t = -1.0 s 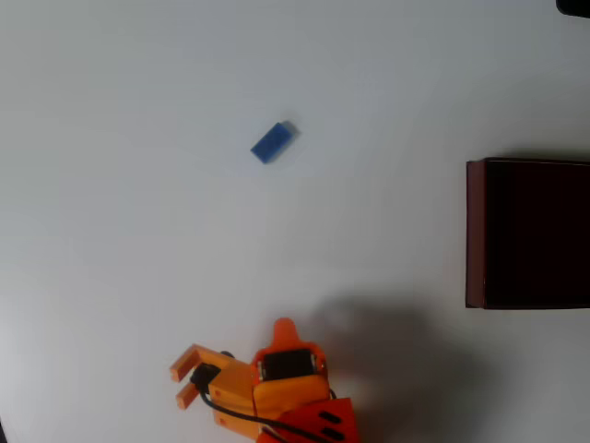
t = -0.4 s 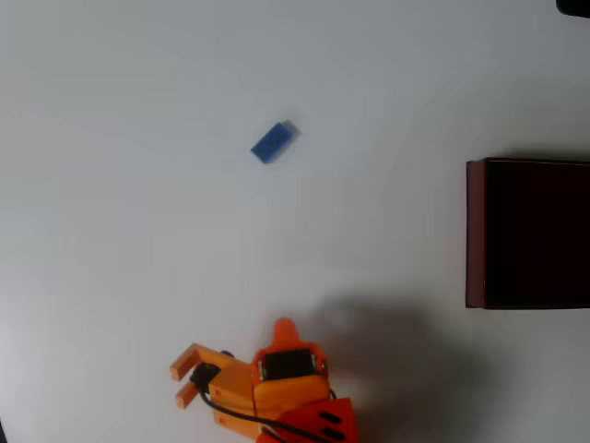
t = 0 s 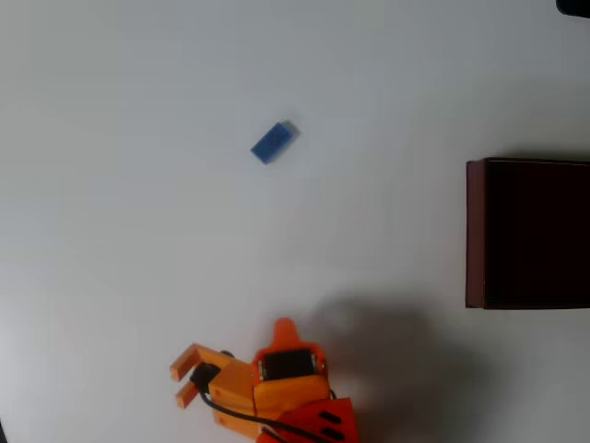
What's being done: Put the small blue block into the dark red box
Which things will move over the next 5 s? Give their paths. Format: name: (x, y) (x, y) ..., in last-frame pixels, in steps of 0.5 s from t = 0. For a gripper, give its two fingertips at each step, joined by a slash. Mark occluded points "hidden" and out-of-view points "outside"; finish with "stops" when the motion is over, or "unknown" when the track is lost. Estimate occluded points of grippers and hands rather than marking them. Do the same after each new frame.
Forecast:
gripper: (283, 328)/(283, 327) (281, 320)/(282, 316) (306, 306)/(319, 302) (276, 299)/(309, 313) (242, 232)/(276, 257) (236, 192)/(271, 220) (239, 166)/(273, 194) (242, 152)/(274, 179) (246, 151)/(278, 178) (263, 123)/(274, 130) (285, 151)/(294, 156)

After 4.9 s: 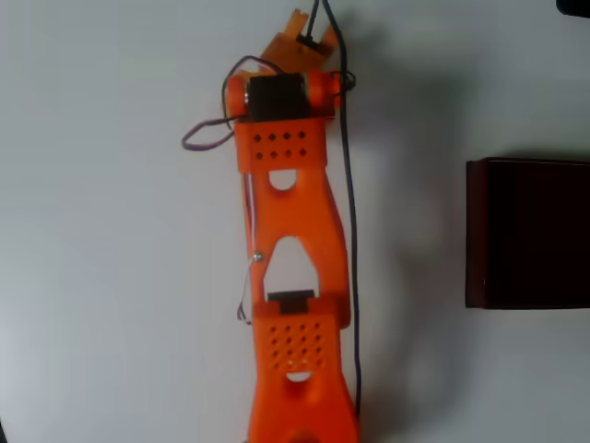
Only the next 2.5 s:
gripper: (269, 131)/(279, 136) (397, 201)/(408, 204) (548, 245)/(559, 244) (517, 243)/(543, 233) (391, 290)/(392, 289) (241, 341)/(241, 341)

